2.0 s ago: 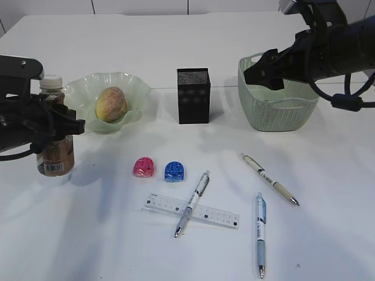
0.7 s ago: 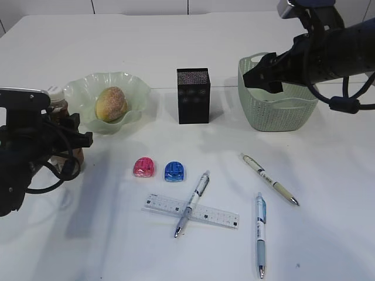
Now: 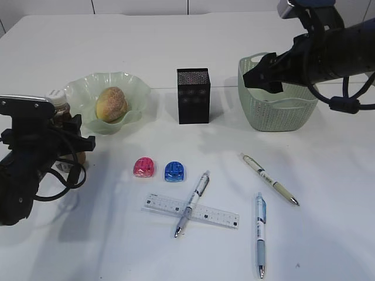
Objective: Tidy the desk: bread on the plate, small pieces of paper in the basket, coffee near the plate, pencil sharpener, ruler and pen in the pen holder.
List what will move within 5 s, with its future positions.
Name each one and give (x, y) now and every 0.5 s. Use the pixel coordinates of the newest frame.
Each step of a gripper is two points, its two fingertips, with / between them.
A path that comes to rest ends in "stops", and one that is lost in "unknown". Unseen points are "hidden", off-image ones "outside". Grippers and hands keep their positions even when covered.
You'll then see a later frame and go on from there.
brown coffee bottle with white cap: (64, 135) (63, 137) (62, 139) (61, 142) (60, 142) (60, 142) (60, 142) (60, 142) (60, 143) (60, 146) (58, 149)
robot's left gripper: (65, 120)/(82, 121) (63, 123)/(80, 124) (64, 125)/(80, 126) (62, 127)/(78, 129) (62, 127)/(78, 129) (62, 127)/(79, 129) (62, 127)/(79, 129) (62, 128)/(79, 129) (62, 128)/(80, 129) (58, 130)/(79, 132) (55, 132)/(78, 134)
robot's right gripper: (249, 82)/(274, 75) (249, 82)/(274, 75) (247, 89)/(271, 80) (258, 74)/(284, 66) (266, 66)/(294, 57) (275, 54)/(302, 46) (279, 47)/(305, 39) stops

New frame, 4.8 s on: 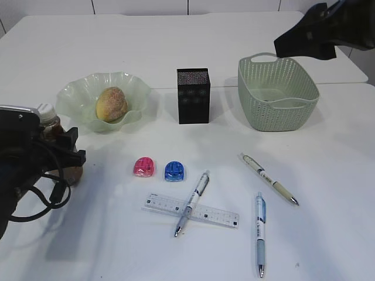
robot's left gripper: (55, 132)/(78, 134) (51, 135)/(77, 137) (45, 130)/(76, 133) (37, 112)/(70, 114) (17, 81)/(52, 83) (5, 89)/(41, 94) outside/(29, 128) outside/(25, 168) outside/(18, 170) outside/(16, 181) outside/(14, 196)
robot's right gripper: (279, 49)/(304, 41) (279, 50)/(304, 42) (279, 50)/(304, 43) (279, 50)/(304, 43) (285, 39)/(310, 31) (298, 65)/(324, 55) (298, 69)/(324, 60) (303, 75)/(330, 65) (305, 85)/(332, 78) (306, 85)/(333, 77) (308, 86)/(335, 80)

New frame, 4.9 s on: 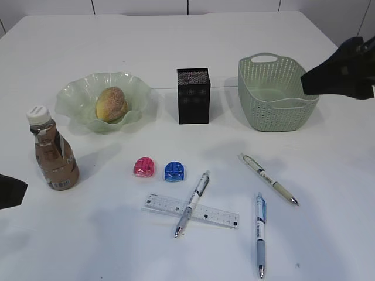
robot's left gripper: outside/(15, 192) outside/(12, 204) stops
robot's right gripper: (306, 85)/(333, 79) (304, 114)/(331, 110) (295, 129)/(318, 126) (269, 136)/(291, 130) (234, 149)/(256, 142) (207, 153)/(230, 147) (188, 156)/(211, 152) (177, 158)/(201, 155) (166, 162)/(190, 160) (164, 165)/(189, 165) (166, 174)/(190, 175)

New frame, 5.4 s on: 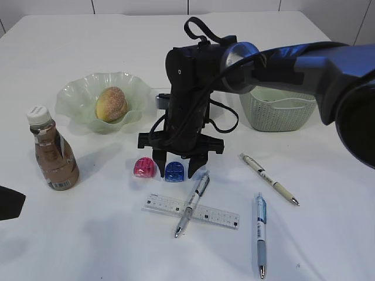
blue pencil sharpener: (174, 172) (174, 172) (174, 172) (174, 172) (174, 172) (171, 170) (170, 163) (167, 123) (170, 70) (185, 50) (194, 50)
robot's right gripper: (165, 172)/(189, 174) (162, 170)/(186, 172) (165, 169)/(189, 170) (164, 172)/(188, 174) (163, 174)/(187, 175) (162, 172)/(181, 173) (163, 172)/(180, 173) (161, 130)/(179, 130) (161, 66)/(179, 65) (183, 50)/(200, 48) (193, 46)/(210, 45)

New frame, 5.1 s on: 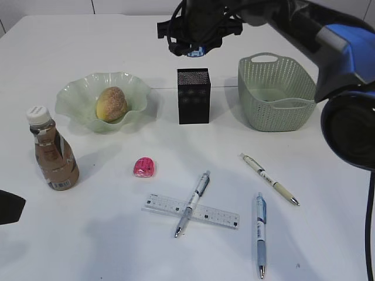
blue pencil sharpener: (196, 50) (189, 65) (198, 67) (199, 63) (196, 74) (196, 74) (195, 77) hidden hidden hidden hidden
robot's left gripper: outside/(13, 209) outside/(13, 209) outside/(13, 209) outside/(13, 209) outside/(13, 209) outside/(13, 209) outside/(13, 209) outside/(13, 209) outside/(12, 210) outside/(11, 213) outside/(10, 217)
robot's right gripper: (192, 48)/(208, 48) (184, 68)/(199, 66) (189, 68)/(203, 67) (189, 65)/(203, 64) (191, 75)/(205, 74) (189, 75)/(204, 74) (188, 75)/(205, 74) (187, 75)/(207, 74) (195, 44)/(217, 43) (206, 6)/(230, 6) outside

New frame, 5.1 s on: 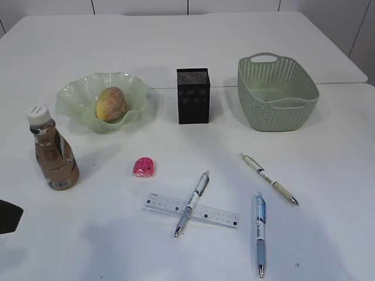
robot's left gripper: outside/(10, 218) outside/(10, 220) outside/(8, 220) outside/(9, 215) outside/(12, 204) (3, 172)/(23, 177) (40, 120)/(62, 124) (80, 132)/(101, 139) (97, 133)/(117, 138) (125, 124)/(145, 128) (126, 129)/(146, 134)
robot's right gripper: outside outside (303, 33)/(336, 28) (330, 100)/(363, 89) (349, 104)/outside (349, 103)/outside (349, 102)/outside outside outside stops

